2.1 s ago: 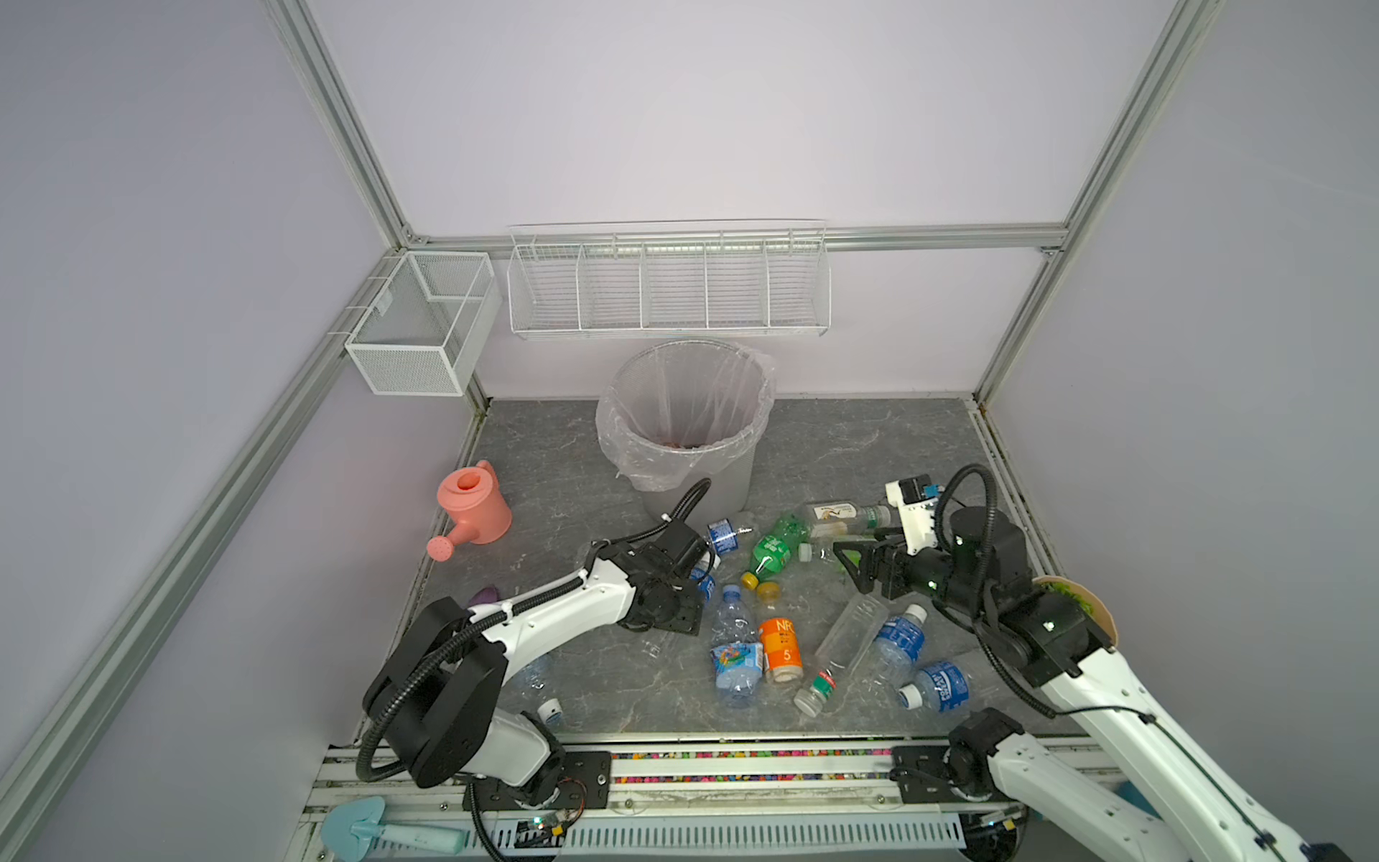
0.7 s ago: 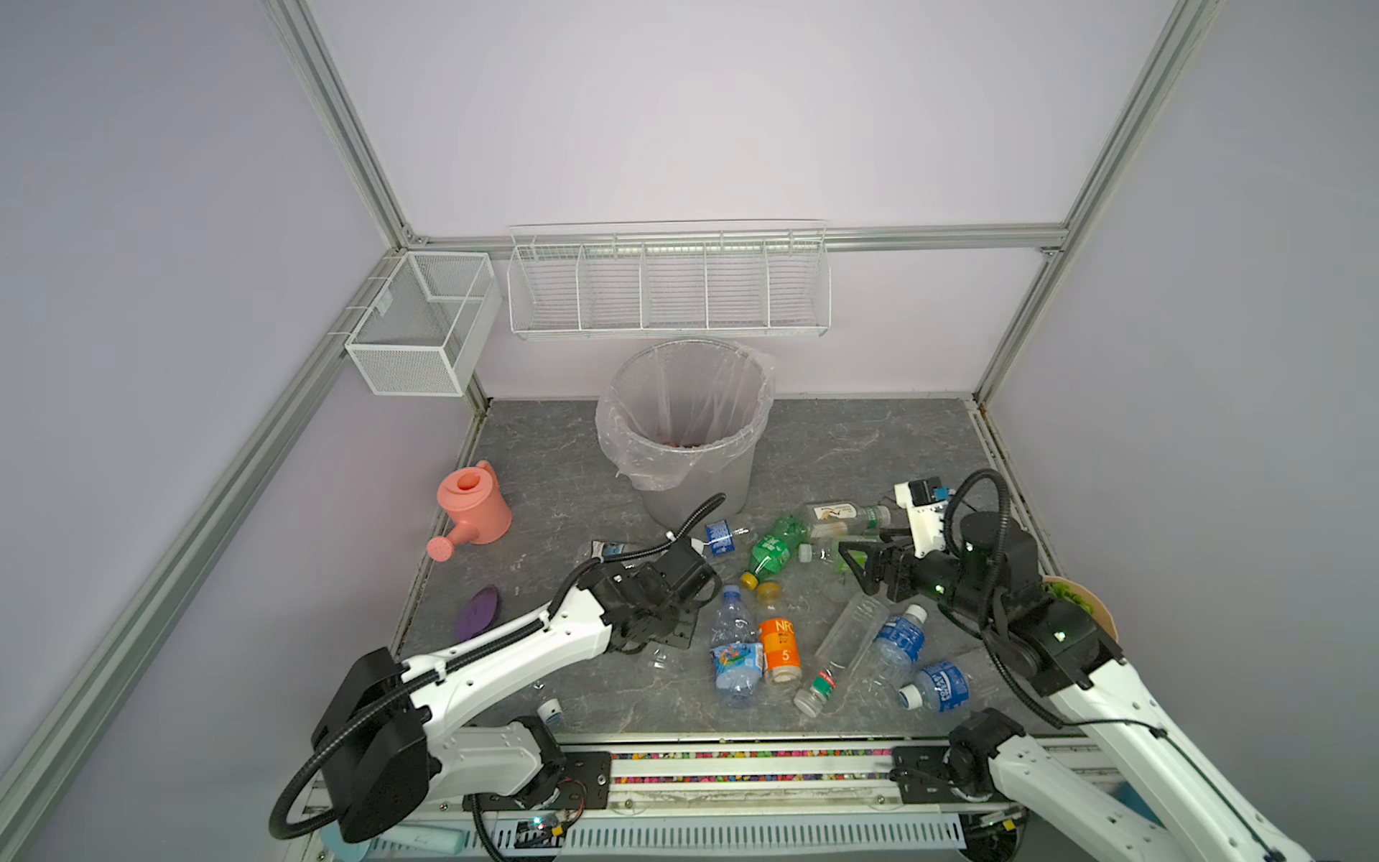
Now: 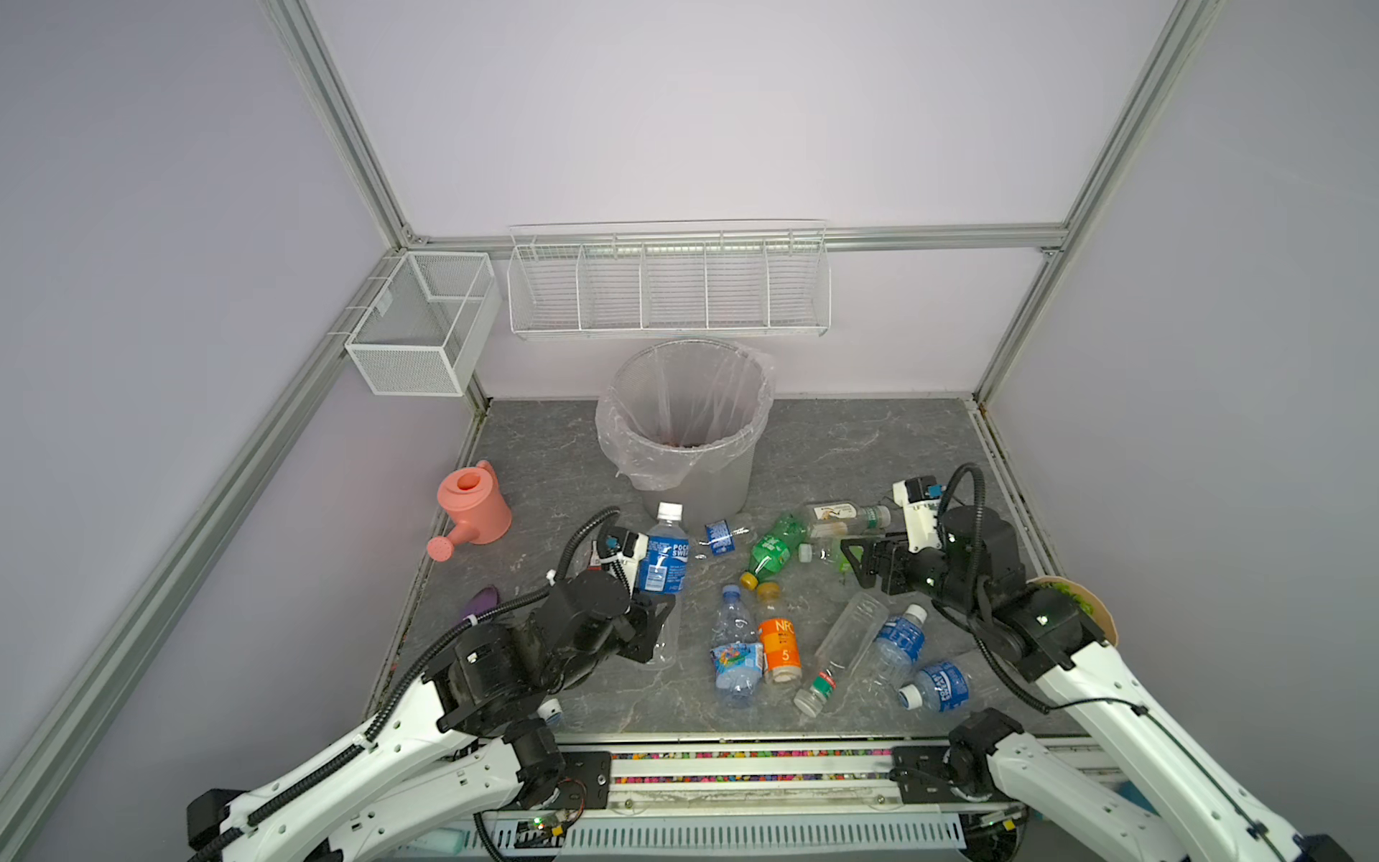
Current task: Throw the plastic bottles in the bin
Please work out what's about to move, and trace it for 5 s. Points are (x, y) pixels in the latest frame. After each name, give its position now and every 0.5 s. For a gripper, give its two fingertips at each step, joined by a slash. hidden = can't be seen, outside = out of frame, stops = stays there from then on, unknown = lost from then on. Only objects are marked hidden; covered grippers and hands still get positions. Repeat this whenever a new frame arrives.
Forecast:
blue-label bottle with white cap: (662, 580) (644, 515) (652, 422) (645, 348) (661, 323) (675, 325) (681, 340) (687, 388) hidden hidden hidden
robot's left gripper: (652, 595)/(670, 600) (638, 524)/(659, 531) (649, 440)/(673, 447) (641, 362)/(665, 366) (653, 334)/(674, 336) (667, 341)/(687, 343) (673, 355)/(692, 357) (655, 386)/(709, 391) (596, 328)/(667, 331) (565, 389)/(630, 394) (565, 475)/(621, 474)
robot's right gripper: (842, 544)/(886, 538) (841, 559)/(885, 556) (840, 565)/(884, 563) (841, 569)/(885, 567) (843, 575)/(886, 575) (843, 579)/(886, 580) (842, 581)/(885, 581) (843, 581)/(885, 581) (842, 582)/(885, 582) (837, 575)/(880, 576) (822, 561)/(866, 564)

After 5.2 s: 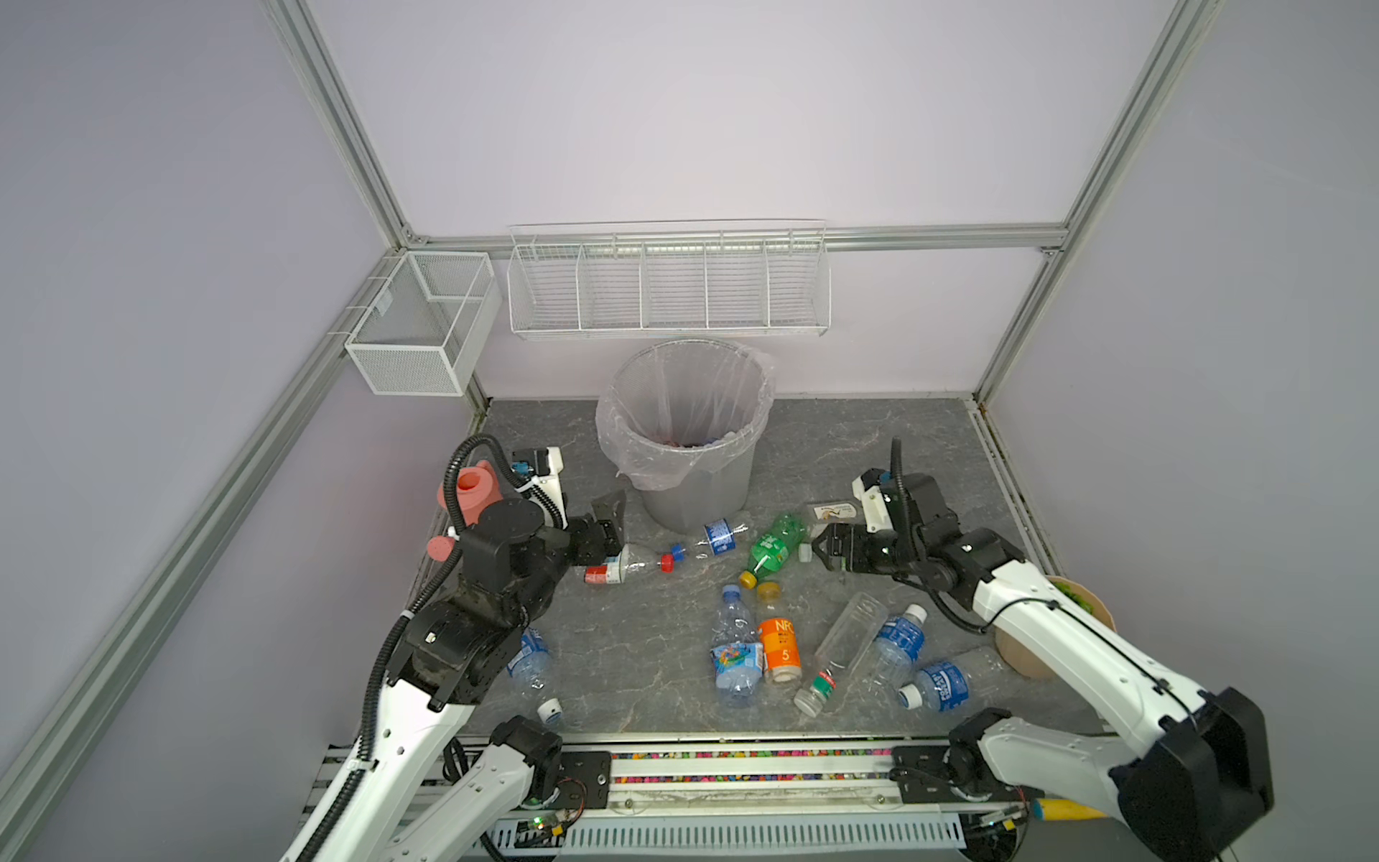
robot's left gripper: (566, 498)/(620, 495) (563, 539)/(615, 533) (571, 577)/(616, 566) (574, 592)/(616, 578) (577, 599)/(618, 585) stops
robot's right gripper: (813, 546)/(857, 549) (781, 524)/(828, 529) (771, 512)/(821, 522) (763, 521)/(812, 534) (755, 528)/(807, 544) (750, 533)/(800, 547) (752, 541)/(801, 555) (753, 547)/(800, 560) (758, 557)/(799, 570) stops

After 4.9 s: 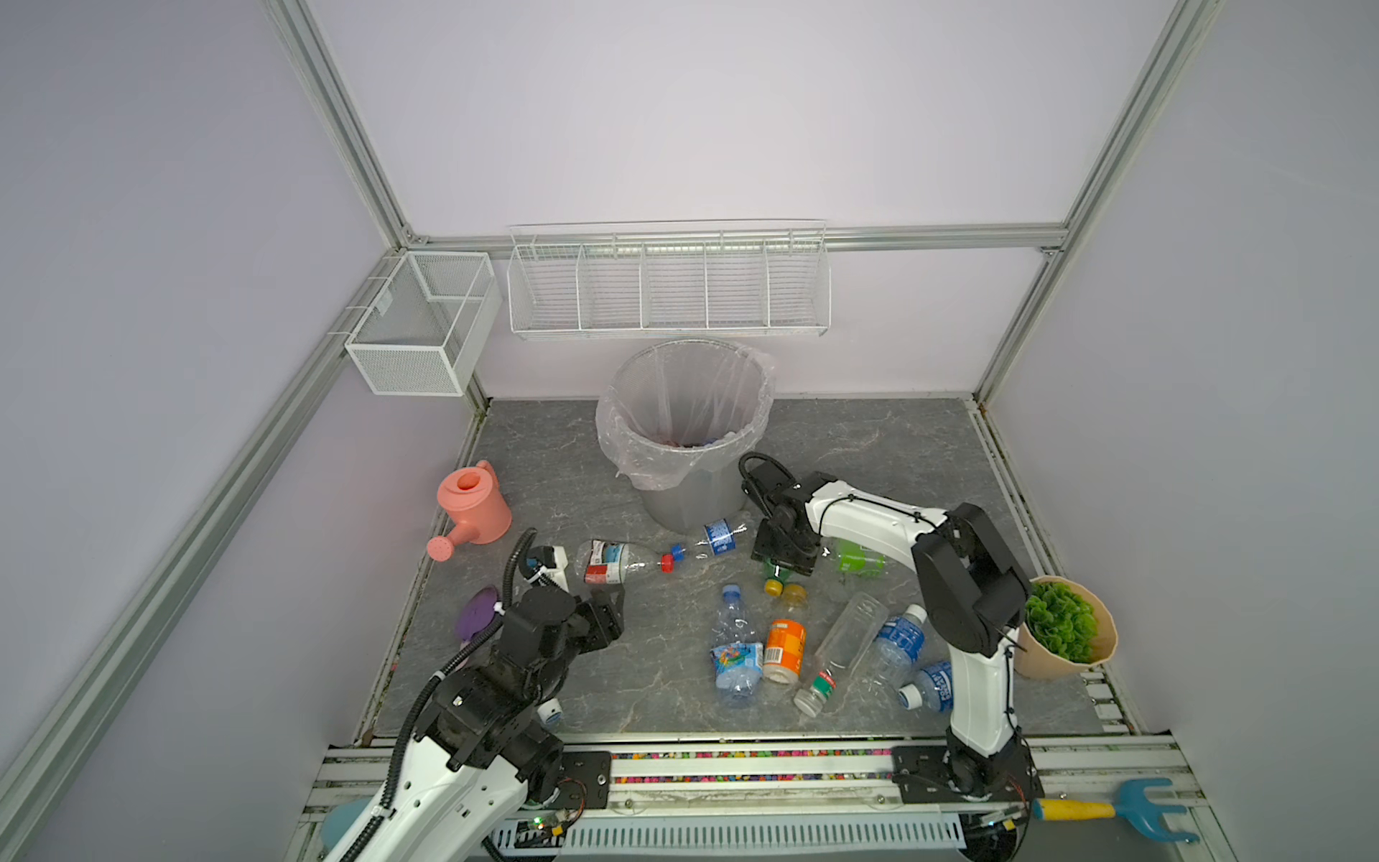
green bottle with yellow cap: (784, 552) (800, 534) (825, 494) (849, 439) (855, 395) (805, 362) (737, 366) (716, 382) (738, 354) (699, 422) (678, 430)
robot's right gripper: (763, 558)/(794, 567) (773, 538)/(807, 547) (801, 491)/(838, 500) (820, 449)/(859, 453) (829, 404)/(869, 404) (772, 372)/(810, 369) (705, 384)/(742, 378) (690, 405)/(726, 398) (718, 347)/(757, 341) (685, 376)/(735, 369) (721, 341)/(775, 335)

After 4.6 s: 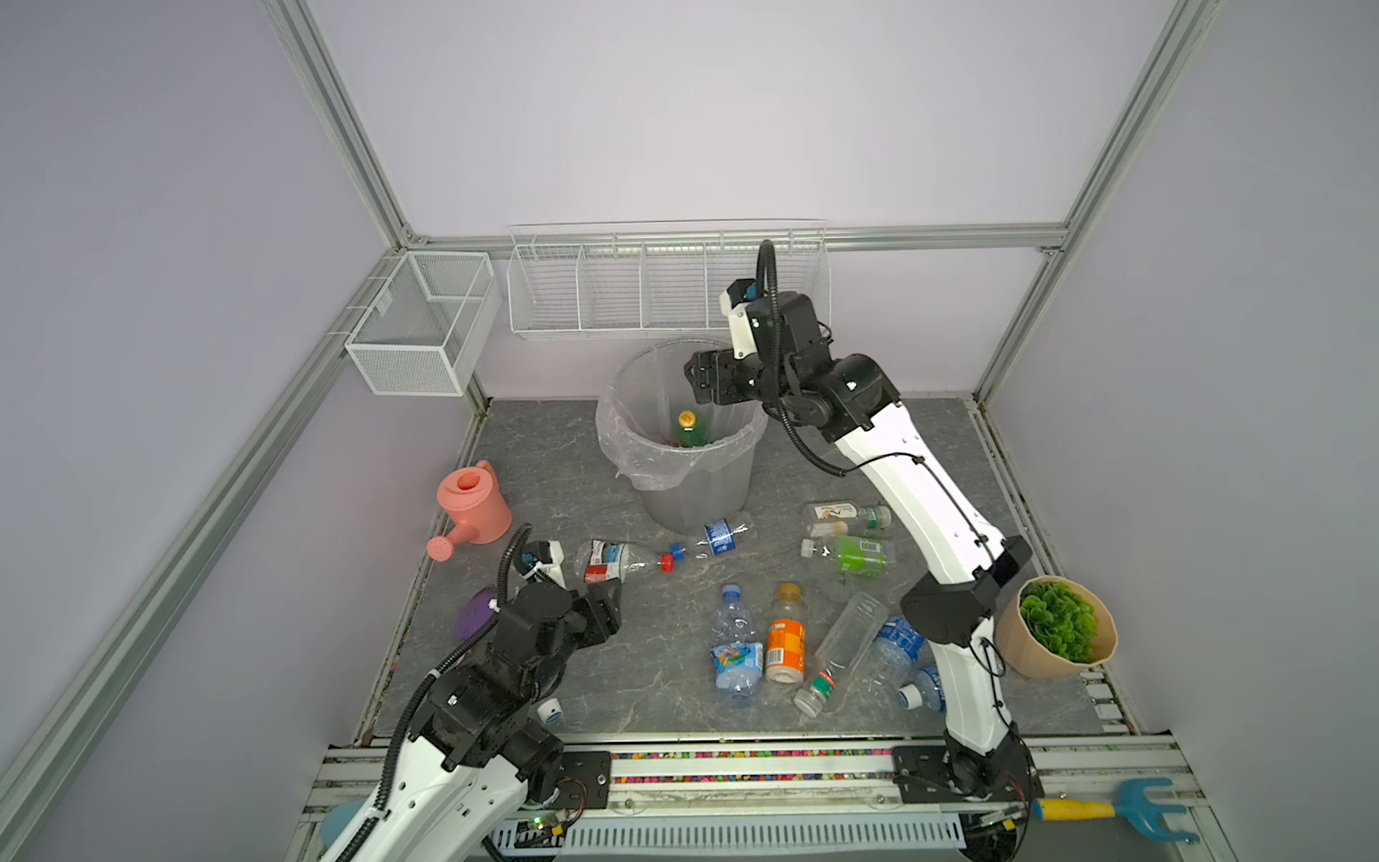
robot's left gripper: (578, 595)/(618, 584) (580, 594)/(621, 583) (563, 602)/(616, 575) (519, 623)/(570, 580) (510, 648)/(551, 603) (516, 646)/(555, 602) (520, 643)/(558, 601) (505, 645)/(543, 597) (509, 678)/(545, 627) (522, 683)/(551, 645) (529, 666)/(548, 639)
robot's right gripper: (688, 368)/(738, 360) (724, 351)/(777, 343) (757, 399)/(809, 387) (781, 468)/(831, 459) (786, 501)/(834, 495) (799, 502)/(849, 497) (801, 507)/(850, 503) (800, 509)/(850, 505) (803, 520)/(852, 517) stops

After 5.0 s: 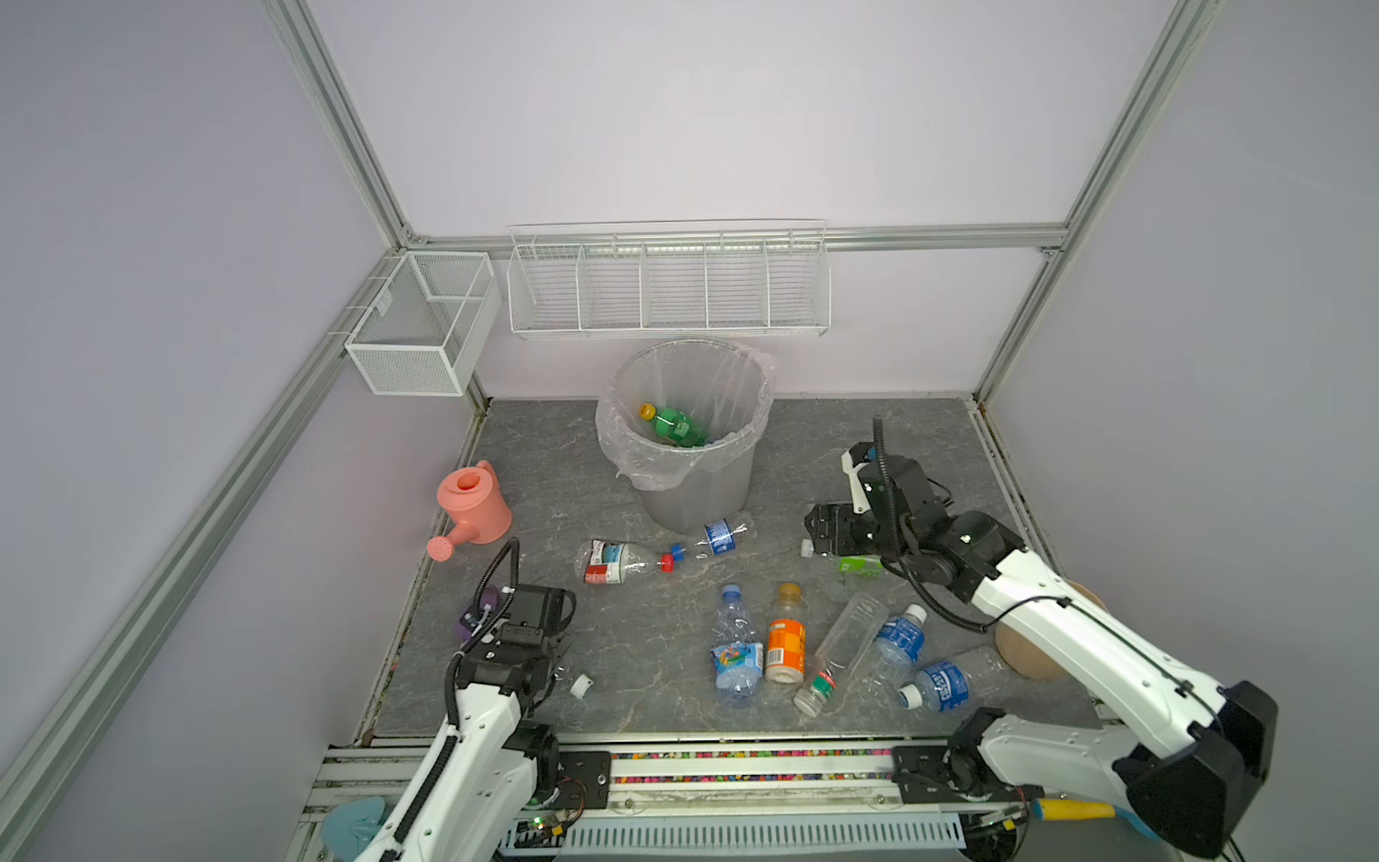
blue-label bottle with white cap: (532, 655) (519, 578) (491, 482) (461, 397) (495, 341) (544, 324) (578, 316) (603, 316) (628, 329) (663, 369) (698, 409)
robot's left gripper: (529, 666)/(548, 639) (513, 580)/(532, 553) (480, 477)/(501, 452) (438, 385)/(464, 363) (497, 330)/(528, 317) (539, 310)/(570, 300) (572, 306)/(603, 298) (593, 300)/(625, 295) (616, 309)/(646, 306) (650, 321)/(679, 321) (658, 348)/(717, 352)
robot's right gripper: (806, 521)/(856, 518) (808, 530)/(857, 529) (814, 537)/(864, 537) (816, 542)/(865, 543) (817, 549)/(867, 550) stops

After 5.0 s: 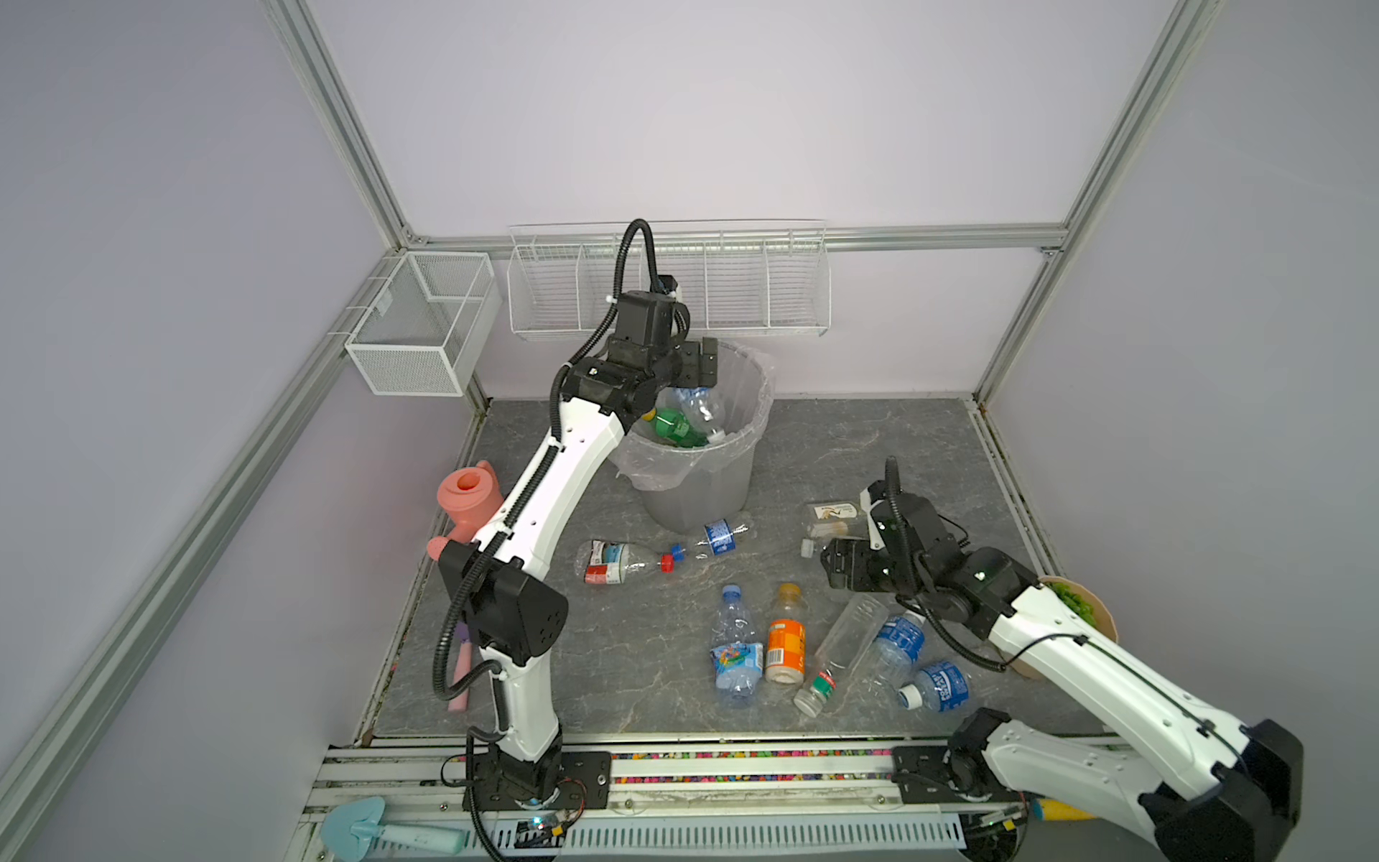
robot's left gripper: (658, 348)/(717, 352) (613, 296)/(685, 298) (570, 317)/(640, 321) (554, 380)/(620, 385) (548, 452)/(609, 452) (541, 490)/(599, 486) (534, 503)/(592, 497) (527, 512)/(586, 505) (525, 514)/(584, 507) stops
robot's right gripper: (822, 556)/(871, 558) (825, 557)/(875, 559) (827, 559)/(877, 560) (815, 567)/(864, 564) (791, 581)/(842, 577) (773, 607)/(824, 603) (770, 624)/(811, 621) (767, 642)/(805, 638) stops

